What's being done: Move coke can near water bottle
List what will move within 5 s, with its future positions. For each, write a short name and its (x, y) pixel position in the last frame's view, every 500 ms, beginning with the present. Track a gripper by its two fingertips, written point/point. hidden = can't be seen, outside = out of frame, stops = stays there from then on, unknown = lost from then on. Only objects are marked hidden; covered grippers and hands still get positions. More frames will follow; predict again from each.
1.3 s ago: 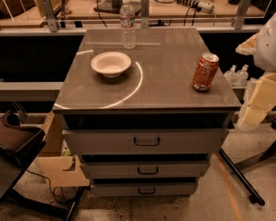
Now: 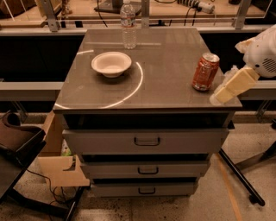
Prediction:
red coke can: (205, 72) (205, 72) (205, 72) (205, 72) (205, 72) (205, 72) (204, 73) (202, 73) (201, 73) (198, 67) (192, 47)
robot gripper: (213, 101)/(237, 47) (208, 90)/(239, 46) (204, 85)/(238, 48) (200, 84)/(235, 52) (196, 86)/(230, 58) (192, 85)/(222, 63) (194, 76)/(210, 67) (193, 76)/(209, 67) (192, 76)/(207, 67) (188, 70)/(204, 61) (183, 51)/(198, 41)

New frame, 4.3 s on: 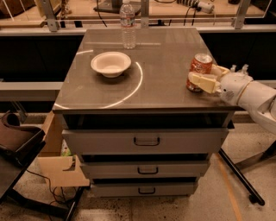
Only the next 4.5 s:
red coke can: (199, 73) (194, 54) (182, 35) (166, 23) (146, 24) (141, 27) (142, 31) (147, 37) (149, 39) (149, 39)
robot gripper: (190, 76)/(206, 67) (185, 57)/(200, 48) (174, 39)/(187, 28) (158, 27)/(171, 16) (139, 28)/(151, 17) (134, 30)/(145, 20) (135, 34)/(146, 25) (139, 39)/(150, 31) (141, 41)/(152, 33) (141, 41)/(152, 33)

